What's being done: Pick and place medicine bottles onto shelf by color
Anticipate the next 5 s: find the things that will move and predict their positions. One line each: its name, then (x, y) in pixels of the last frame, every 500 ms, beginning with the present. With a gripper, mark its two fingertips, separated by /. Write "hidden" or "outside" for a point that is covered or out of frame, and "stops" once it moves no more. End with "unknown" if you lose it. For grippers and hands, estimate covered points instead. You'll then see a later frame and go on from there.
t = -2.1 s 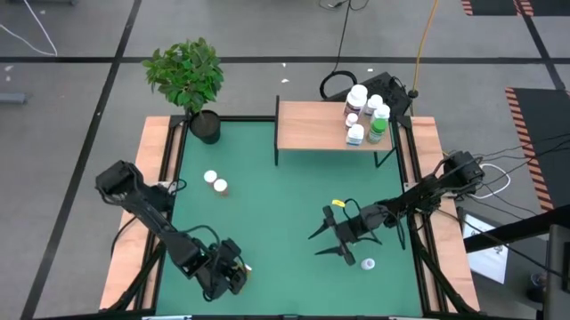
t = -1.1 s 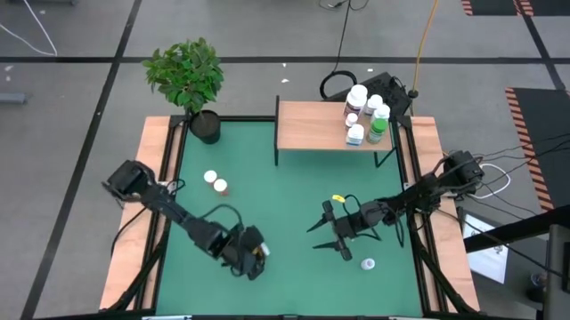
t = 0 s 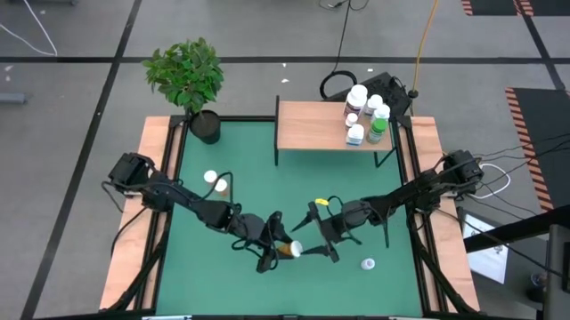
amber pill bottle with white cap: (289, 250) (292, 248) (292, 246) (294, 244) (296, 239) (308, 193) (324, 120) (331, 104) (328, 105) (329, 108) (328, 110)
robot's left gripper: (297, 244)/(295, 257) (298, 244)/(295, 257) (299, 242)/(297, 254) (299, 240)/(298, 253) (295, 230)/(295, 249) (290, 229)/(293, 248) (300, 231)/(302, 249) stops
robot's right gripper: (300, 254)/(291, 233) (303, 262)/(292, 243) (300, 258)/(291, 241) (298, 253)/(292, 240) (298, 247)/(293, 235) (313, 209)/(313, 196) (322, 122)/(327, 111) (330, 110)/(336, 101) (329, 111)/(334, 101) stops

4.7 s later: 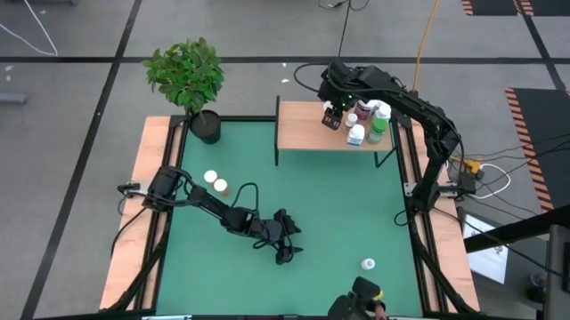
robot's left gripper: (299, 234)/(301, 252) (299, 234)/(301, 252) (299, 234)/(300, 252) (302, 225)/(301, 243) (299, 224)/(299, 242) (299, 224)/(299, 242) (300, 223)/(300, 241) (301, 219)/(303, 237) (276, 195)/(285, 213) (226, 181)/(242, 192) (217, 187)/(235, 192)
robot's right gripper: (328, 115)/(334, 106) (327, 114)/(333, 103) (338, 111)/(346, 97) (380, 80)/(395, 69) (379, 96)/(393, 87) (372, 96)/(385, 88) (379, 92)/(393, 83) (356, 126)/(365, 113) (324, 178)/(326, 161) (325, 192)/(325, 176) (326, 190)/(326, 174)

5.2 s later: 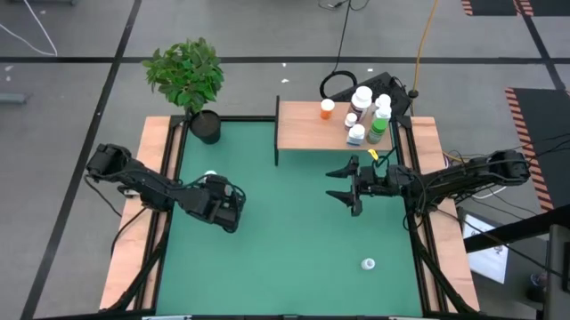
amber pill bottle with white cap: hidden hidden (222, 188) (222, 188) (224, 187) (224, 188) (248, 203) (262, 220) (265, 233) stops
robot's left gripper: (217, 187)/(235, 192) (223, 185)/(241, 193) (224, 188)/(241, 194) (214, 196)/(231, 198) (220, 190)/(237, 193) (222, 186)/(237, 191) (242, 192)/(249, 199) (268, 214)/(268, 225) (272, 230)/(269, 241) stops
robot's right gripper: (326, 190)/(326, 174) (326, 191)/(325, 175) (326, 192)/(325, 176) (325, 192)/(325, 176) (326, 191)/(325, 176) (327, 196)/(325, 180) (321, 201)/(318, 185) (286, 225)/(283, 207) (263, 242)/(260, 221) stops

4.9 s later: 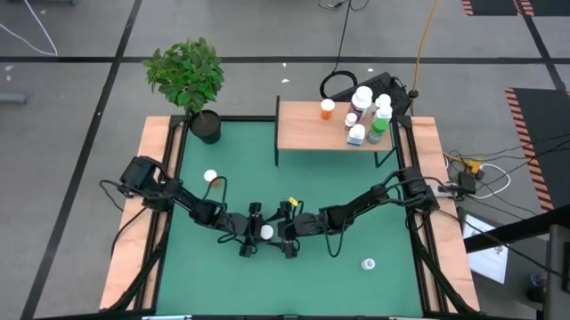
amber pill bottle with white cap: (267, 233) (267, 232) (267, 231) (272, 228) (297, 179) (323, 131) (327, 122) stops
robot's left gripper: (273, 228)/(271, 239) (273, 227)/(271, 239) (273, 227)/(271, 238) (272, 226)/(271, 237) (272, 207)/(277, 222) (270, 203)/(278, 216) (271, 203)/(280, 216) (271, 203)/(280, 216) (271, 204)/(279, 216) (257, 204)/(267, 215) (221, 200)/(235, 208)
robot's right gripper: (265, 242)/(263, 221) (263, 244)/(261, 226) (264, 240)/(263, 225) (268, 234)/(267, 222) (286, 202)/(287, 189) (321, 121)/(330, 111) (323, 122)/(333, 114) (321, 123)/(330, 114) (315, 121)/(327, 108) (315, 156)/(322, 140) (313, 194)/(315, 176)

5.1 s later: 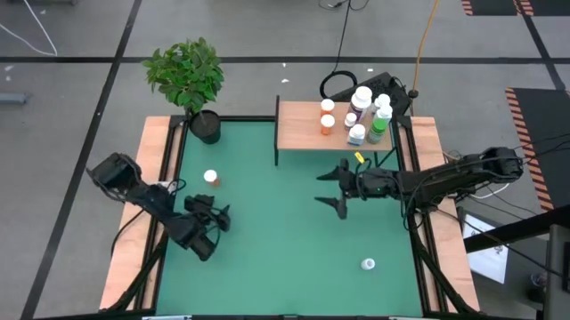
amber pill bottle with white cap: (212, 179) (214, 178) (217, 177) (218, 177) (218, 176) (218, 176) (220, 178) (237, 194) (261, 223) (273, 235) (275, 236)
robot's left gripper: (216, 198)/(231, 206) (207, 186)/(223, 191) (211, 181)/(225, 186) (214, 180)/(226, 184) (212, 177)/(229, 183) (213, 172)/(226, 177) (216, 173)/(226, 177) (240, 187)/(247, 195) (269, 226)/(268, 238) (278, 230)/(276, 242) (279, 231)/(277, 242)
robot's right gripper: (314, 196)/(316, 178) (316, 198)/(317, 180) (316, 198)/(317, 180) (316, 201)/(317, 182) (316, 201)/(317, 183) (316, 203)/(317, 184) (316, 203)/(317, 184) (304, 210)/(305, 190) (275, 240)/(272, 218) (270, 246)/(266, 225) (274, 246)/(269, 229)

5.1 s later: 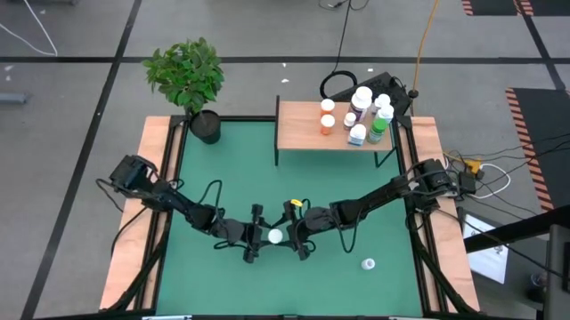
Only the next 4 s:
amber pill bottle with white cap: (275, 236) (278, 235) (305, 173) (328, 138) stops
robot's left gripper: (279, 231)/(277, 242) (280, 225)/(279, 243) (280, 206)/(284, 226) (278, 206)/(283, 225) (277, 206)/(283, 224) (277, 206)/(282, 225) (277, 206)/(282, 224) (283, 214)/(285, 235) (313, 229)/(311, 251)
robot's right gripper: (274, 244)/(269, 229) (274, 245)/(270, 231) (296, 185)/(299, 172) (320, 137)/(328, 127) (320, 136)/(328, 127) (319, 135)/(329, 125) (318, 137)/(328, 124) (324, 213)/(323, 197) (349, 258)/(346, 241)

